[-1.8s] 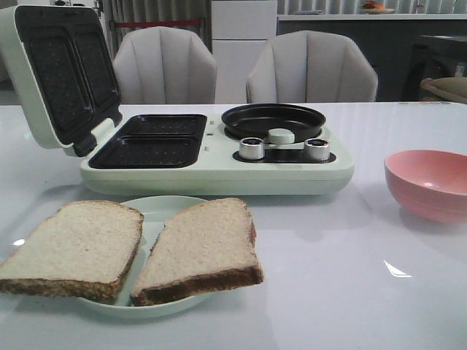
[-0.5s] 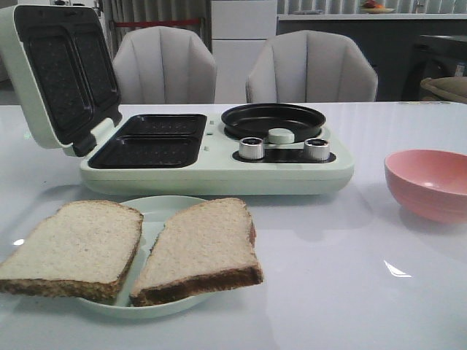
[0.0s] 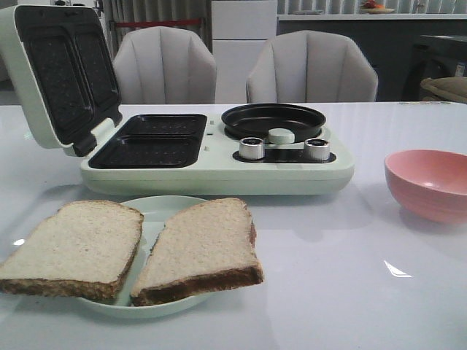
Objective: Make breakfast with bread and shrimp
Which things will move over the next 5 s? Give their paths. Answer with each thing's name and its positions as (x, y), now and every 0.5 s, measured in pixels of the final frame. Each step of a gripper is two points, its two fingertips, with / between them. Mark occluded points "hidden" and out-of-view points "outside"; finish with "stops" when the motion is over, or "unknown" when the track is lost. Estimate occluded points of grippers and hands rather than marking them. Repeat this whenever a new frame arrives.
bread slice with golden crust: (75, 249) (75, 249) (75, 249) (75, 249) (75, 249) (75, 249) (75, 249) (75, 249) (75, 249) (77, 239) (81, 215)
robot's left gripper: outside outside outside outside outside outside outside (4, 261)/outside (25, 262)/outside (20, 280)/(10, 305) (19, 250)/(13, 268)

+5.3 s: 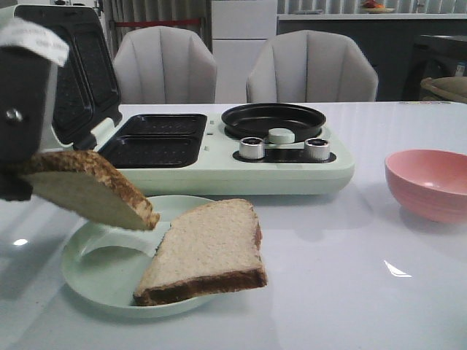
bread slice with golden crust: (86, 189) (112, 64) (155, 34) (169, 66) (177, 90) (161, 85) (162, 98) (157, 117) (160, 121) stops
robot's left gripper: (14, 177)/(11, 195) (43, 52)/(44, 70) (106, 13)/(108, 26) (126, 59)/(128, 69) (142, 81)/(144, 90) (125, 79)/(128, 87) (127, 98)/(129, 107) (123, 109)/(129, 134) (131, 98)/(140, 135) (124, 91)/(139, 128) (103, 10)/(138, 44)

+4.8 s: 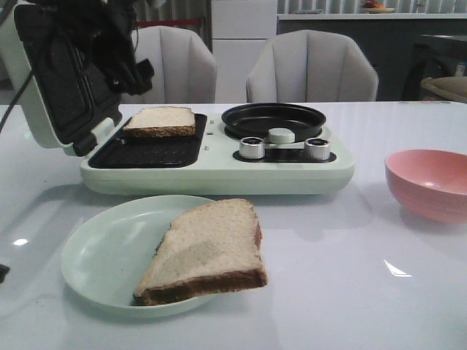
robot's left gripper: (115, 46)/(140, 83) outside outside outside stops
robot's right gripper: outside outside outside outside outside outside outside outside outside (423, 137)/outside (314, 168)/(352, 199)

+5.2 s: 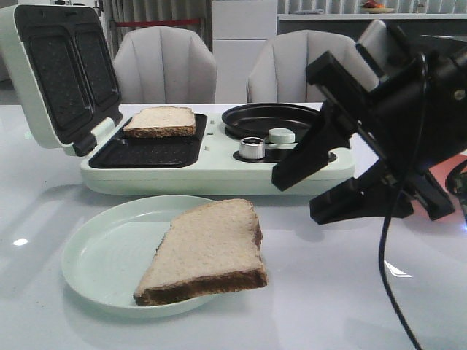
bread slice with dark crust: (205, 252) (205, 252) (205, 252) (205, 252) (204, 252) (201, 239) (201, 180) (182, 103) (160, 78) (155, 94) (153, 119)
robot's right gripper: (281, 177)/(313, 209) (255, 223)/(285, 258) (234, 236)/(265, 269) (228, 246)/(257, 281) (220, 247)/(243, 278) (220, 245)/(236, 268) (231, 181)/(243, 205) (214, 83)/(223, 107) (169, 63)/(182, 80) (153, 111)/(168, 124) (148, 117)/(167, 131)

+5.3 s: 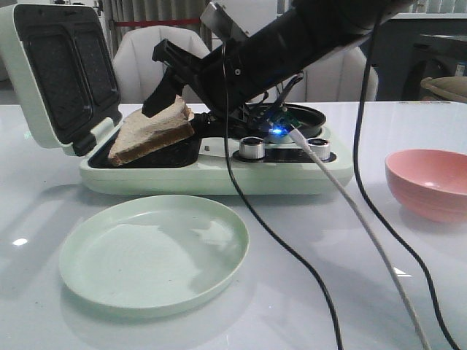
robot's right gripper: (148, 112)/(177, 134) (136, 105)/(169, 128) (139, 110)/(175, 123) (159, 82)/(194, 85) outside outside outside outside stops

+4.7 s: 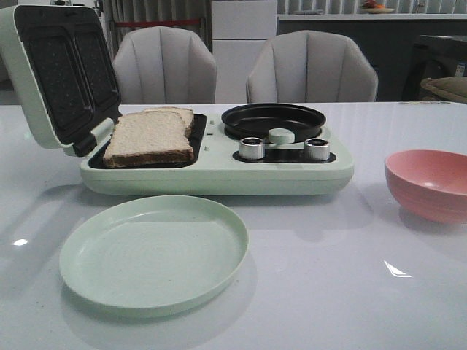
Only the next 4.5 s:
mint green sandwich maker lid: (61, 77) (61, 77) (61, 77) (61, 77) (61, 77) (61, 77) (61, 77) (66, 76) (109, 90) (141, 110)
robot's left gripper: outside outside outside outside outside outside outside (23, 51)/(40, 26) (101, 30)/(111, 13) (200, 72)/(213, 63)

